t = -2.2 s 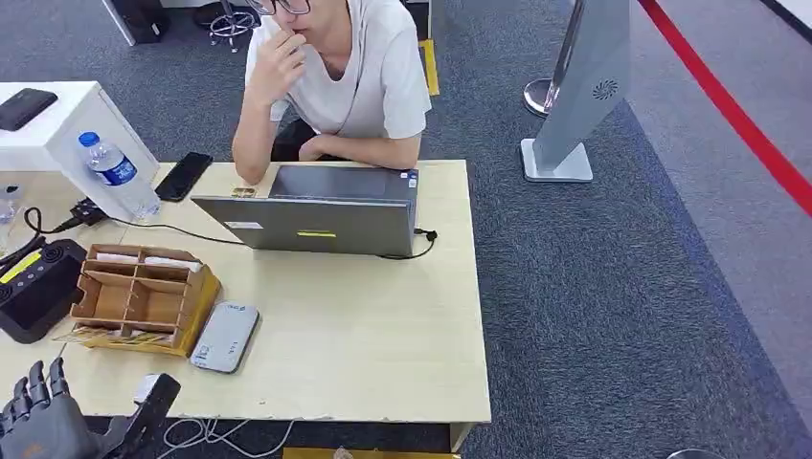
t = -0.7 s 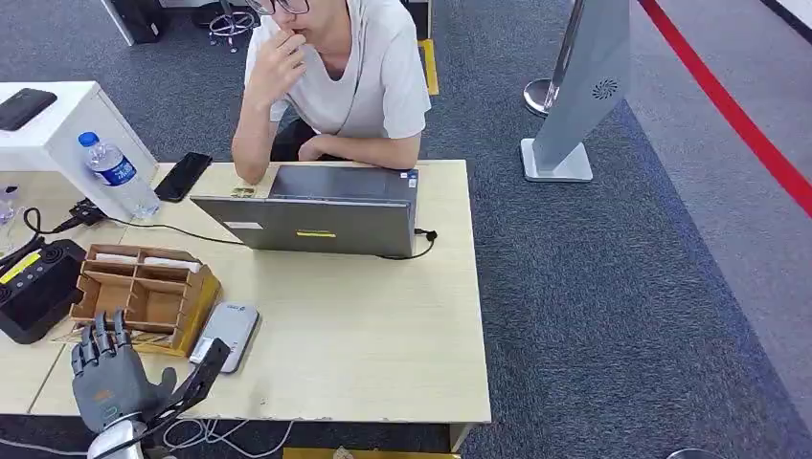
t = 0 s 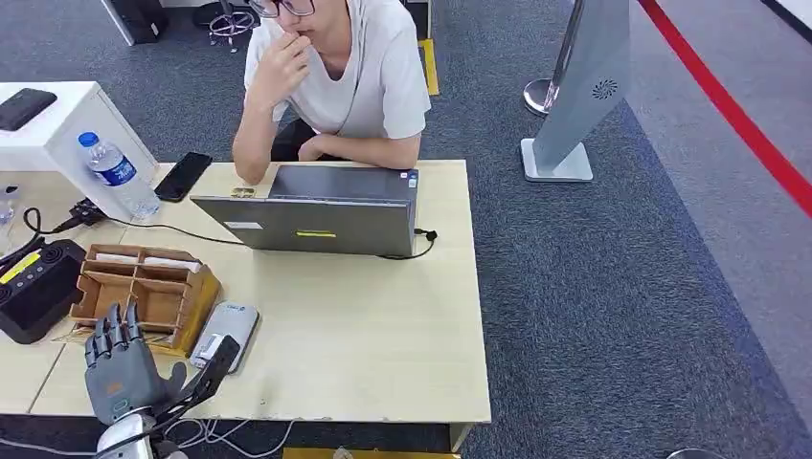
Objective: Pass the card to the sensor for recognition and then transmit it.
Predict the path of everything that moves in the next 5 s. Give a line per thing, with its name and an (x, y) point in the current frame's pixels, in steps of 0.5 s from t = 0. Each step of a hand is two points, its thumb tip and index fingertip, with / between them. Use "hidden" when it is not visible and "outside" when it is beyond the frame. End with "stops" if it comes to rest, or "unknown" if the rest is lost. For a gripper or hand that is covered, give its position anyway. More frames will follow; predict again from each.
cardboard organizer box: (145, 301) (145, 301) (145, 301) (145, 301) (145, 301) (151, 302) (161, 305) (166, 306) (169, 307) (179, 307) (188, 307)
flat light grey device: (225, 337) (225, 337) (225, 337) (225, 337) (225, 337) (228, 339) (237, 340) (242, 340) (245, 341) (255, 342) (264, 342)
yellow printed card: (145, 339) (145, 339) (145, 339) (145, 339) (145, 339) (151, 342) hidden hidden hidden hidden (197, 345)
robot hand: (180, 365)/(133, 303) (184, 365)/(139, 303) (187, 366)/(145, 304) (193, 366)/(152, 305) (181, 372)/(138, 311) (182, 360)/(137, 299) (200, 333)/(155, 268) (210, 327)/(167, 258) (212, 334)/(173, 264) (220, 339)/(182, 268) (228, 343)/(192, 271)
human hand on the left: (293, 34)/(308, 39) (294, 34)/(309, 39) (295, 34)/(310, 41) (202, 100)/(201, 111) (160, 204)/(143, 213) (156, 249)/(133, 256) (167, 251)/(148, 256) (171, 251)/(156, 256) (174, 244)/(161, 251) (191, 216)/(181, 223) (207, 188)/(200, 196)

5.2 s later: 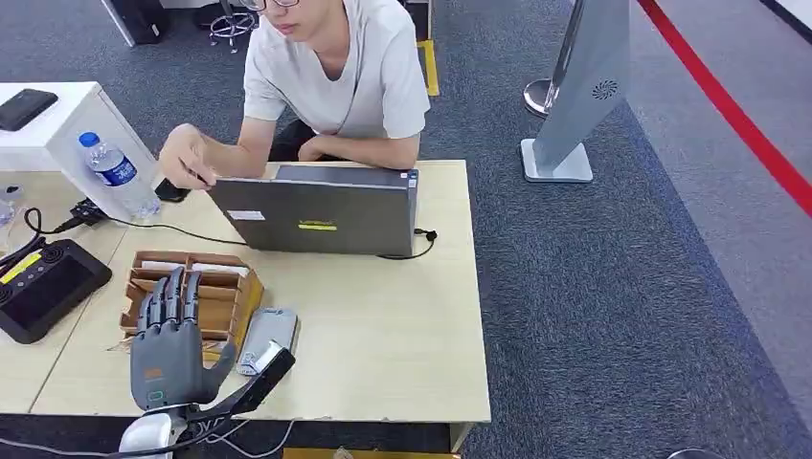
robot hand: (231, 345)/(195, 273) (234, 350)/(195, 278) (240, 368)/(207, 296) (202, 373)/(162, 303) (173, 376)/(123, 312) (145, 379)/(85, 321) (169, 365)/(127, 301) (207, 351)/(178, 282) (214, 350)/(186, 282) (220, 348)/(194, 282) (225, 347)/(199, 283)
human hand on the left: (213, 176)/(208, 185) (230, 150)/(224, 161) (233, 148)/(224, 157) (222, 169)/(228, 185) (250, 210)/(252, 240) (280, 252)/(278, 297) (287, 257)/(292, 298) (283, 261)/(293, 304) (264, 216)/(267, 246) (245, 171)/(240, 188) (231, 147)/(221, 158)

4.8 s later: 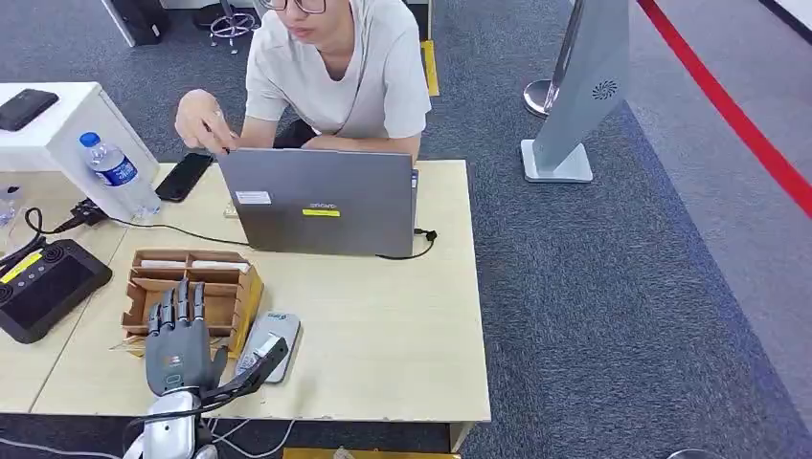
yellow printed card: (200, 342) (200, 342) (200, 342) (200, 342) (200, 342) (200, 342) (202, 339) (204, 333) (193, 320) (172, 288) (134, 203)
robot hand: (225, 347)/(199, 283) (225, 347)/(199, 283) (224, 347)/(198, 281) (221, 347)/(196, 281) (216, 349)/(190, 283) (213, 348)/(184, 284) (210, 344)/(189, 299) (206, 339)/(198, 322) (200, 327)/(191, 310) (182, 295)/(172, 279) (142, 210)/(128, 191)
human hand on the left: (233, 143)/(225, 153) (227, 152)/(216, 162) (212, 174)/(205, 187) (198, 185)/(191, 203) (235, 110)/(233, 124) (278, 41)/(284, 47) (265, 51)/(272, 58) (241, 58)/(250, 64) (227, 66)/(238, 61) (189, 143)/(181, 137) (147, 205)/(120, 225)

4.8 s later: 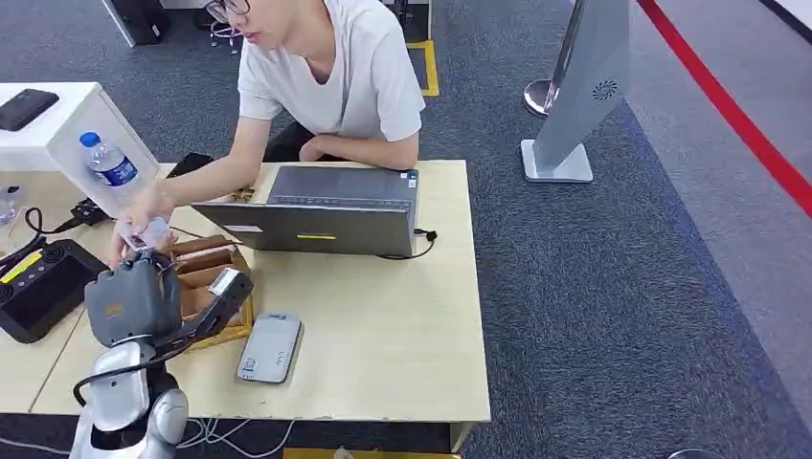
yellow printed card: (159, 266) (98, 108) (83, 93) (140, 178) (217, 298) stops
robot hand: (169, 273)/(157, 257) (101, 117)/(85, 91) (91, 100)/(77, 68) (109, 112)/(77, 45) (127, 138)/(71, 29) (133, 165)/(85, 65) (82, 265)/(50, 181) outside outside outside outside
human hand on the left: (162, 238)/(127, 256) (124, 155)/(109, 177) (105, 141)/(89, 157) (115, 175)/(99, 193) (153, 229)/(141, 250) (216, 262)/(204, 289) (230, 273)/(219, 300) (231, 275)/(218, 303) (242, 223)/(239, 245) (297, 151)/(308, 167) (357, 161)/(362, 183)

